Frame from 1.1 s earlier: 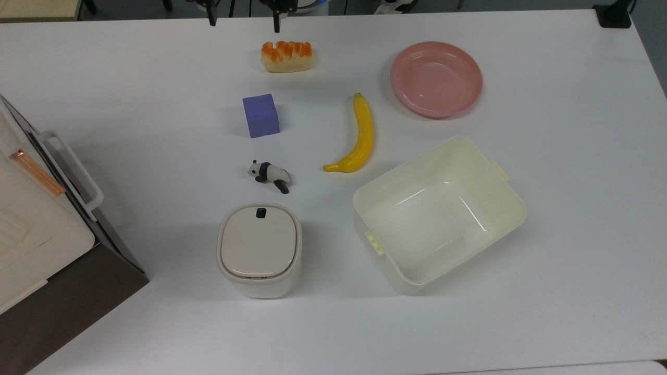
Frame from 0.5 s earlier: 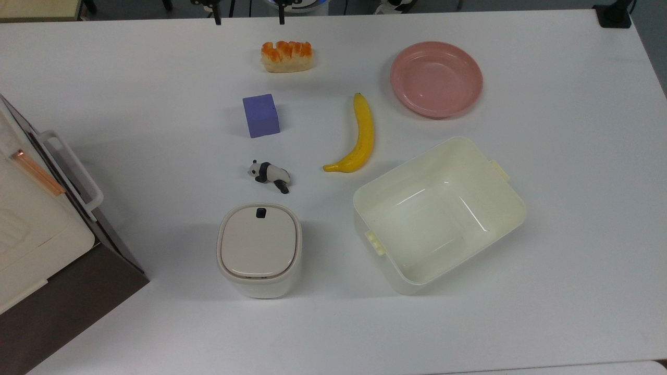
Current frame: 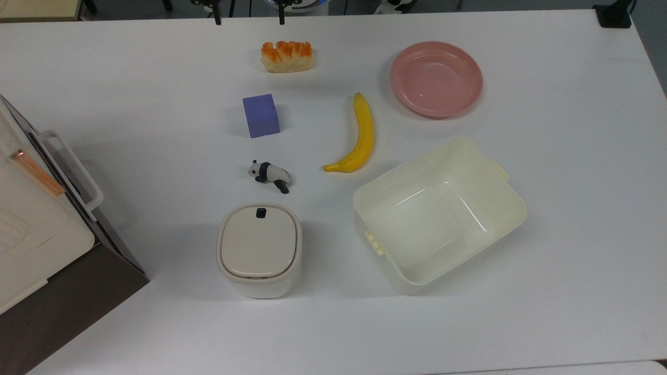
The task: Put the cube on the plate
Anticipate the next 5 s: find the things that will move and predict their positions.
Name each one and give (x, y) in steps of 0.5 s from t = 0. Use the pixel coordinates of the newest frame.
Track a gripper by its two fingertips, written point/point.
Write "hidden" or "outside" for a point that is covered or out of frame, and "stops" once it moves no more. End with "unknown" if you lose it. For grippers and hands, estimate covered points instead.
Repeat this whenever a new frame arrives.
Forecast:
purple cube: (262, 116) (262, 116) (262, 116) (262, 116) (258, 118) (296, 119) (377, 84) (430, 60) stops
black two-finger gripper: (218, 24)/(281, 24) (230, 37)/(292, 39) (264, 72)/(317, 70) (249, 101)/(295, 99) (243, 117)/(276, 112) (281, 120)/(312, 113) (365, 86)/(388, 73) (419, 64)/(439, 50) (424, 73)/(443, 48) (320, 88)/(372, 88) (249, 50)/(310, 52)

